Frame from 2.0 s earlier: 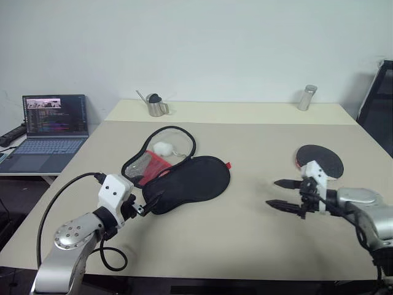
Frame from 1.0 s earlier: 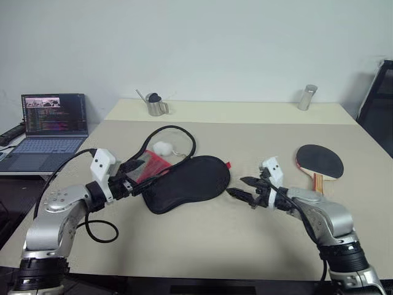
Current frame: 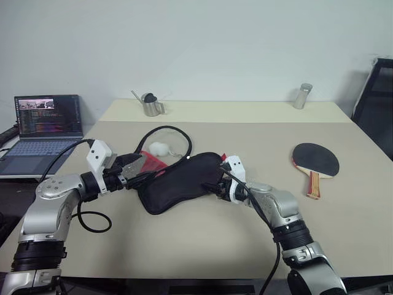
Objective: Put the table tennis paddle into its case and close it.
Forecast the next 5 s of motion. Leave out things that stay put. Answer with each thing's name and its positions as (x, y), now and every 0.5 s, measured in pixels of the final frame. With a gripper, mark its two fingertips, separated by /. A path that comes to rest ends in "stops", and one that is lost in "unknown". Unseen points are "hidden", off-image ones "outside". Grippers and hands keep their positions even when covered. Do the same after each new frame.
black and red paddle case: (173, 170) (192, 171) (219, 160) (219, 165) (219, 165) (219, 165) (218, 164) (220, 165) (227, 164) (233, 162) (233, 165)
white zipper pull charm: (160, 149) (169, 149) (190, 149) (190, 149) (190, 149) (190, 149) (190, 149) (189, 151) (193, 150) (196, 149) (196, 149)
left gripper: (142, 155)/(157, 173) (151, 157)/(165, 174) (166, 160)/(177, 178) (166, 160)/(179, 178) (169, 159)/(181, 177) (170, 157)/(182, 176) (170, 155)/(182, 175) (170, 155)/(182, 175) (171, 156)/(182, 175) (171, 157)/(183, 176) (179, 154)/(190, 172)
right gripper: (207, 187)/(201, 185) (235, 180)/(233, 178) (263, 160)/(261, 158) (278, 130)/(270, 151) (255, 174)/(249, 173) (246, 190)/(240, 187) (238, 183)/(227, 187) (249, 189)/(246, 186) (262, 182)/(259, 179) (271, 175)/(268, 172) (292, 160)/(276, 169)

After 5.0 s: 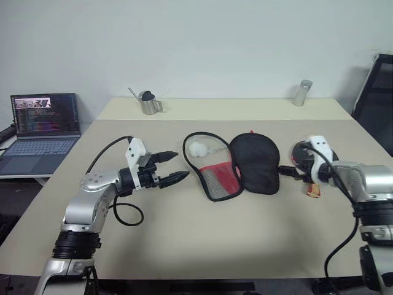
table tennis paddle: (317, 165) (317, 165) (314, 164) (308, 162) (306, 152) (288, 139) (256, 147) (251, 154) (250, 156) (251, 156) (255, 156)
left gripper: (179, 154)/(190, 172) (191, 147)/(201, 167) (189, 149)/(199, 168) (188, 149)/(199, 168) (187, 149)/(198, 169) (187, 150)/(196, 170) (186, 151)/(196, 171) (185, 153)/(195, 172) (185, 153)/(194, 173) (179, 155)/(190, 173) (167, 156)/(180, 172)
right gripper: (292, 160)/(276, 169) (314, 149)/(299, 170) (315, 165)/(300, 175) (312, 171)/(302, 175) (311, 164)/(303, 167) (293, 155)/(285, 157) (263, 162)/(255, 164) (259, 168)/(250, 171) (260, 168)/(248, 173) (262, 160)/(245, 168) (262, 147)/(245, 164)

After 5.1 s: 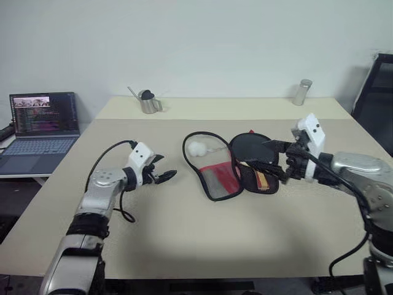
black and red paddle case: (233, 165) (238, 163) (250, 158) (258, 156) (258, 161) (258, 161) (256, 161) (255, 160) (254, 161) (244, 166) (229, 185)
table tennis paddle: (255, 156) (255, 156) (255, 156) (255, 156) (255, 156) (255, 156) (255, 156) (255, 155) (253, 156) (242, 161) (228, 178)
left gripper: (164, 156)/(177, 171) (190, 153)/(202, 166) (222, 144)/(234, 159) (246, 143)/(258, 159) (220, 138)/(230, 154) (202, 141)/(213, 157) (202, 140)/(214, 157) (201, 141)/(212, 158) (196, 147)/(205, 164) (182, 163)/(189, 181) (173, 182)/(177, 203)
right gripper: (262, 143)/(246, 162) (265, 152)/(253, 176) (283, 151)/(268, 174) (304, 154)/(285, 171) (291, 160)/(273, 169) (285, 165)/(268, 167) (273, 169)/(264, 167) (266, 168)/(262, 166) (264, 169)/(261, 167) (254, 176)/(251, 174) (240, 194)/(237, 192)

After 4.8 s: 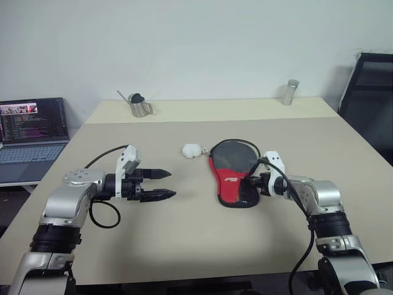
black and red paddle case: (235, 172) (223, 199) (225, 214) (228, 222) (228, 224) (228, 224) (228, 224) (228, 224) (228, 224) (228, 224) (225, 223)
table tennis paddle: (234, 167) (222, 191) (224, 204) (227, 210) (228, 211) (228, 211) (228, 211) (228, 211) (228, 211) (228, 211) (224, 211)
white zipper pull charm: (192, 151) (192, 158) (192, 164) (193, 168) (193, 169) (193, 169) (193, 169) (195, 169) (200, 167) (198, 168) (187, 170)
left gripper: (172, 175)/(177, 193) (174, 191)/(178, 213) (177, 195)/(179, 218) (179, 196)/(179, 220) (178, 197)/(178, 221) (177, 194)/(179, 216) (178, 174)/(186, 191) (181, 159)/(196, 169) (196, 163)/(209, 174) (194, 167)/(204, 173) (183, 170)/(192, 174)
right gripper: (246, 182)/(243, 179) (234, 209)/(231, 206) (236, 224)/(233, 221) (240, 231)/(236, 228) (240, 233)/(237, 229) (256, 220)/(239, 227) (248, 190)/(233, 206) (235, 187)/(219, 205) (233, 186)/(216, 203) (234, 186)/(217, 202) (219, 187)/(204, 206)

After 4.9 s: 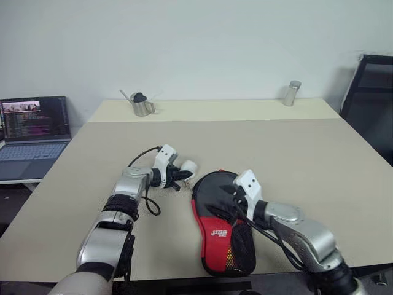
white zipper pull charm: (188, 170) (183, 170) (202, 158) (220, 157) (237, 155) (255, 161) (267, 175) (274, 189) (272, 191) (271, 191) hidden
left gripper: (184, 170)/(193, 174) (180, 170)/(188, 175) (198, 156)/(206, 162) (217, 154)/(223, 160) (236, 153)/(240, 159) (254, 158)/(257, 165) (266, 173)/(268, 182) (277, 181)/(279, 199) (246, 156)/(246, 177) (217, 133)/(221, 154) (224, 170)/(225, 193)
right gripper: (220, 187)/(205, 206) (212, 187)/(198, 204) (216, 192)/(202, 210) (216, 193)/(203, 210) (216, 193)/(203, 210) (216, 194)/(204, 212) (216, 196)/(203, 214) (215, 198)/(202, 215) (212, 197)/(199, 214) (213, 194)/(200, 213) (230, 176)/(217, 192)

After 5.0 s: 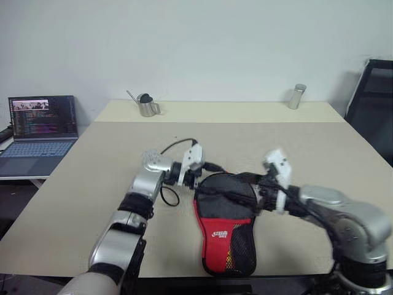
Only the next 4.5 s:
black and red paddle case: (225, 224) (225, 224) (225, 224) (225, 224) (229, 224) (232, 226) (235, 227) stops
table tennis paddle: (224, 212) (224, 212) (224, 212) (224, 212) (228, 213) (232, 214) (235, 216) stops
white zipper pull charm: hidden (271, 189) (272, 188) (272, 188) (274, 192) hidden hidden (277, 294) (259, 292) (247, 291)
left gripper: (224, 170)/(225, 193) (229, 179)/(231, 202) (230, 182)/(233, 205) (232, 190)/(232, 212) (235, 196)/(235, 218) (238, 198)/(238, 220) (239, 200)/(239, 221) (240, 200)/(240, 222) (241, 195)/(243, 217) (208, 186)/(214, 206)
right gripper: (230, 176)/(217, 192) (257, 177)/(248, 197) (270, 182)/(264, 196) (271, 186)/(268, 193) (278, 207)/(275, 213) (283, 254)/(280, 258) (286, 293)/(284, 294) (279, 283)/(276, 294) (271, 233)/(266, 255) (277, 182)/(268, 203)

